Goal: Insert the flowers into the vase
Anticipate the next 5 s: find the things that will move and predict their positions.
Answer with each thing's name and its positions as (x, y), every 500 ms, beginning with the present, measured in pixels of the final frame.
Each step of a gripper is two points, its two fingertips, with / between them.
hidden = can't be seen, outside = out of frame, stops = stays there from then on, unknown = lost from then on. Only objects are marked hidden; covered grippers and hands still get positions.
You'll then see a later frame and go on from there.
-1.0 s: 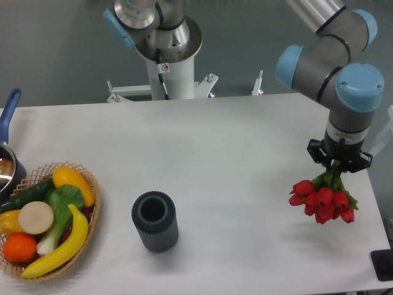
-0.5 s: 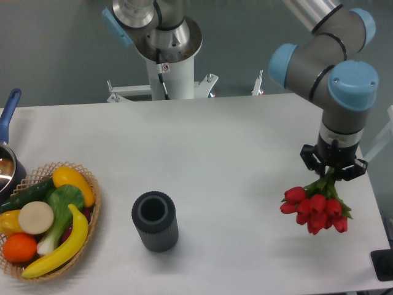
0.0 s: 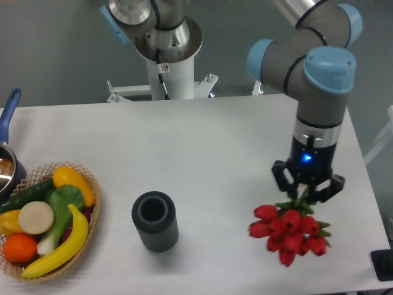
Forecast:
red tulip bouquet: (290, 227) (245, 227) (163, 189) (136, 154) (134, 151) (142, 173) (145, 187) (145, 189) (144, 190) (142, 190) (133, 177)
dark gray ribbed vase: (155, 221) (155, 221) (155, 221) (155, 221) (155, 221) (155, 221) (155, 221) (156, 222) (157, 222) (156, 222) (148, 211)
gripper: (306, 205)/(306, 205) (248, 223)/(248, 223) (174, 211)/(174, 211) (130, 175)/(130, 175) (130, 177)/(129, 175) (138, 195)/(136, 193) (142, 205)/(139, 200) (151, 214)/(140, 198) (181, 216)/(155, 184) (201, 197)/(172, 168) (274, 182)/(238, 164)

